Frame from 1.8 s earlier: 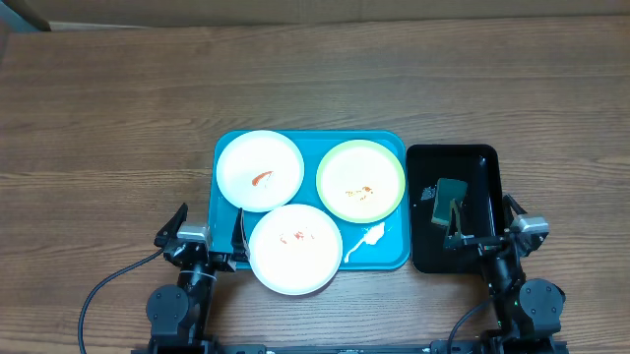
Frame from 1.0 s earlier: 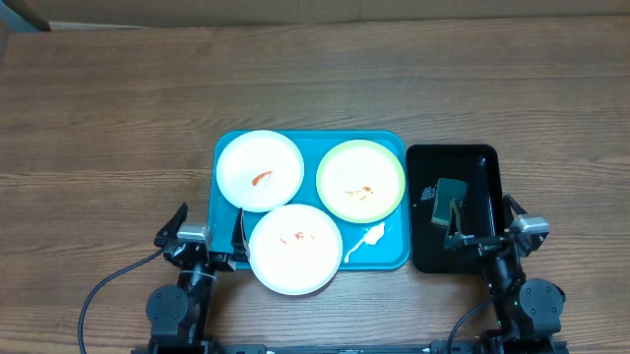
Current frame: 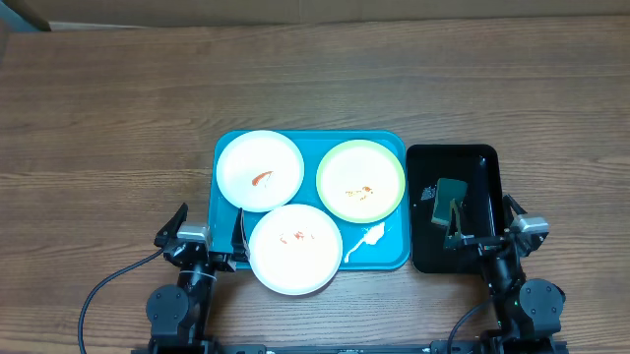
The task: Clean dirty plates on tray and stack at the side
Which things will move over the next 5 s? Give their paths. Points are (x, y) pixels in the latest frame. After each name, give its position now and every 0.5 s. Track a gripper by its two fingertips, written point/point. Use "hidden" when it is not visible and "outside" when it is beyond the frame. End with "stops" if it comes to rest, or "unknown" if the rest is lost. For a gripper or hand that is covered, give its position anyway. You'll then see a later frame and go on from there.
robot's left gripper: (187, 206)/(239, 210) (187, 206)/(239, 210) (187, 206)/(239, 210) (188, 207)/(238, 209) (190, 215)/(240, 216) (189, 221)/(240, 215) (191, 229)/(241, 219) (211, 238)/(246, 231) (232, 240)/(252, 236) (253, 246)/(260, 245) (255, 243)/(255, 243)
robot's right gripper: (452, 204)/(504, 199) (452, 204)/(504, 199) (452, 204)/(504, 199) (452, 204)/(504, 199) (450, 207)/(497, 204) (457, 217)/(506, 218) (451, 216)/(500, 223) (440, 210)/(489, 220) (440, 210)/(488, 220) (440, 210)/(488, 220) (439, 199)/(487, 209)

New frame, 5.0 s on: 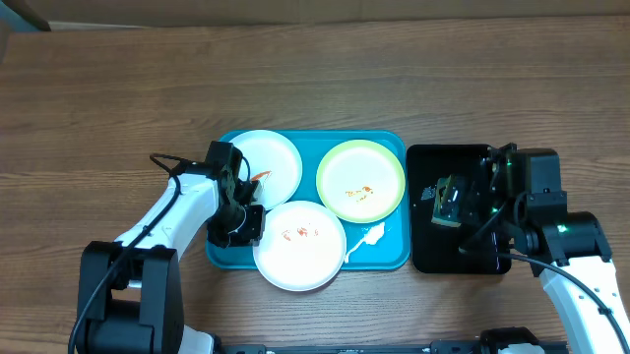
green sponge: (449, 202) (449, 200) (448, 201) (448, 202) (448, 202) (448, 202) (449, 203) (439, 206) (382, 213) (324, 221) (293, 226)
robot's right gripper: (439, 199)/(487, 209) (440, 189)/(472, 196) (441, 200)/(466, 205) (439, 204)/(464, 210) (440, 203)/(463, 208) (443, 205)/(461, 209) (450, 209)/(453, 210) (455, 198)/(455, 198) (385, 196)/(385, 196) (315, 216)/(315, 216) (294, 246)/(294, 245)

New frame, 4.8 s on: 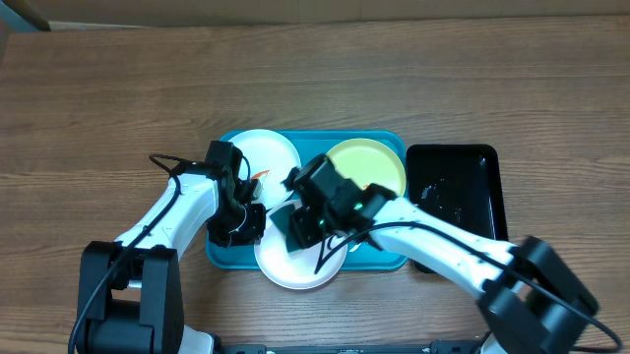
pale pink plate: (300, 244) (302, 243) (303, 242) (305, 245) (300, 244) (294, 241) (292, 238) (290, 233) (278, 213) (275, 204) (284, 196)
green sponge: (289, 225) (298, 226) (306, 227) (323, 232) (351, 215) (398, 187) (433, 188) (458, 188) (461, 186) (458, 194) (454, 206)
robot's left gripper: (256, 242)/(256, 242) (257, 241)/(257, 241) (259, 243)/(259, 243) (261, 243)/(261, 243) (256, 242)/(256, 242) (239, 226)/(239, 226) (239, 226)/(239, 226) (247, 229)/(247, 229) (224, 205)/(224, 205) (236, 190)/(236, 190) (248, 180)/(248, 180)
robot's right gripper: (297, 233)/(297, 233) (302, 235)/(302, 235) (322, 230)/(322, 230) (346, 238)/(346, 238) (347, 214)/(347, 214) (435, 191)/(435, 191) (471, 193)/(471, 193) (471, 193)/(471, 193) (476, 189)/(476, 189) (463, 193)/(463, 193) (449, 205)/(449, 205)

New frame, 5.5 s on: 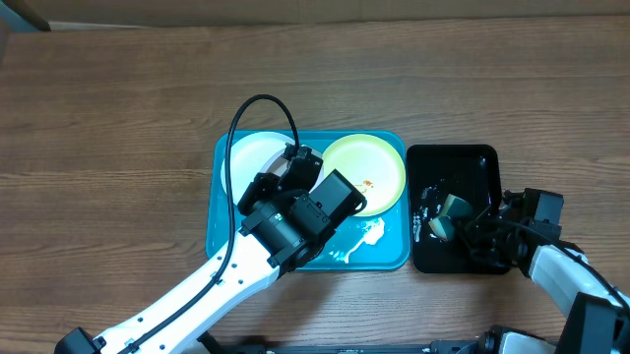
pale pink plate: (292, 189) (290, 187) (289, 185) (295, 187) (289, 192) (257, 191) (209, 174) (160, 177) (148, 193) (139, 204) (137, 206)
green sponge: (451, 217) (450, 218) (448, 218) (449, 218) (452, 211) (454, 198) (450, 204) stops
robot's left gripper: (257, 178)/(257, 178) (252, 178)/(252, 178) (252, 169)/(252, 169) (262, 177)/(262, 177) (261, 180)/(261, 180) (216, 185)/(216, 185) (157, 192)/(157, 192) (117, 200)/(118, 200) (107, 227)/(108, 227) (92, 244)/(113, 219) (168, 187)/(189, 172)
robot's right gripper: (456, 229)/(456, 229) (450, 222)/(451, 222) (451, 226)/(451, 226) (451, 222)/(451, 222) (453, 224)/(453, 224) (463, 205)/(463, 205) (456, 210)/(456, 210) stops

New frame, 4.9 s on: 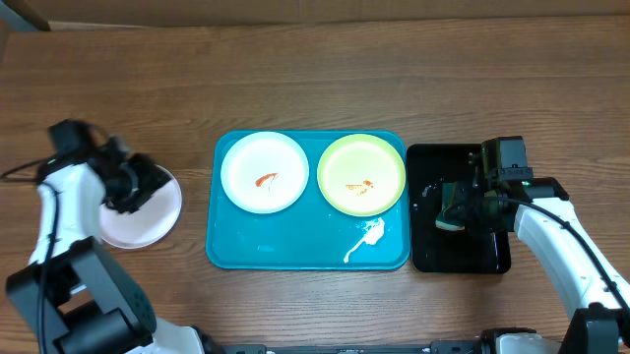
green sponge: (451, 206) (452, 205) (448, 209) (448, 210) (448, 210) (448, 210) (448, 210) (448, 210) (448, 210) (445, 207) (439, 198)
robot's left gripper: (152, 193)/(171, 177) (197, 179)/(225, 172) (198, 174)/(228, 168) (208, 184)/(233, 178) (212, 186)/(225, 183) (210, 190)/(221, 187) (210, 171)/(226, 168) (219, 193)/(236, 190) (219, 193)/(233, 190) (235, 198)/(236, 198) (236, 201)/(236, 201)

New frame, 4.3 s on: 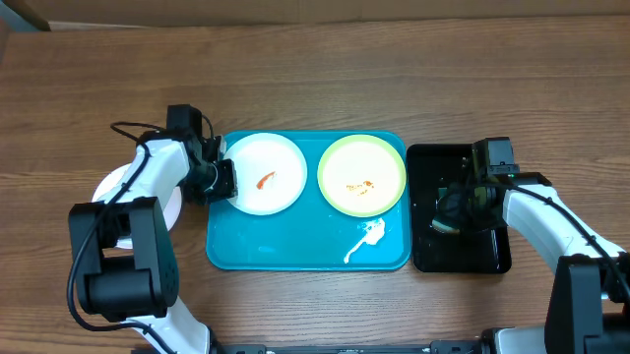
white plate: (264, 174) (268, 181) (273, 187) (278, 194) (285, 198) (293, 203) (293, 203) (293, 204) (293, 205) (290, 202) (262, 177)
green-rimmed plate: (361, 175) (362, 174) (363, 173) (363, 172) (370, 170) (377, 167) stops
green sponge: (448, 210) (441, 202) (435, 193) (428, 184) (363, 197) (298, 210) (280, 211) (283, 209) (302, 202) (320, 186) (404, 177)
robot's left gripper: (226, 196)/(234, 194) (236, 201)/(236, 201) (236, 202)/(236, 202) (237, 202)/(237, 202) (251, 204)/(251, 204) (254, 208)/(254, 208) (253, 208)/(254, 208) (253, 209)/(253, 209) (255, 210)/(255, 210) (248, 206)/(249, 206) (215, 179)/(215, 179)
robot's right gripper: (452, 217)/(454, 217) (452, 216)/(453, 216) (444, 212)/(444, 212) (432, 189)/(432, 189) (345, 194)/(345, 194) (306, 214)/(306, 214) (289, 216)/(289, 216) (295, 212)/(295, 212) (316, 203)/(316, 203) (329, 195)/(329, 195) (409, 174)/(409, 174)

